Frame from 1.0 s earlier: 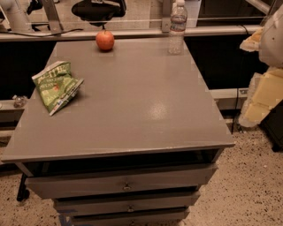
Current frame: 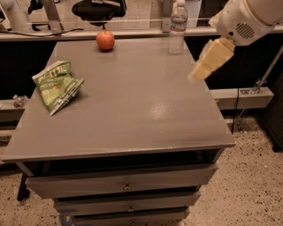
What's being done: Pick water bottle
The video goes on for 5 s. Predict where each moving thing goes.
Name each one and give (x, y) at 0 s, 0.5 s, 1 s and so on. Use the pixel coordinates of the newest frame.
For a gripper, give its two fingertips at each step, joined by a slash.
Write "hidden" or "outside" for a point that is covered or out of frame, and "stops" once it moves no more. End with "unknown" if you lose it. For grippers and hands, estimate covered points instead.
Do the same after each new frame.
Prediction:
robot gripper: (192, 79)/(210, 22) (164, 58)/(190, 10) (156, 49)/(185, 8) (156, 47)/(186, 11) (162, 51)/(194, 17) (165, 50)/(198, 21) (168, 48)/(201, 24) (168, 46)/(200, 26) (165, 45)/(194, 29) (165, 43)/(185, 32) (171, 41)/(184, 34)

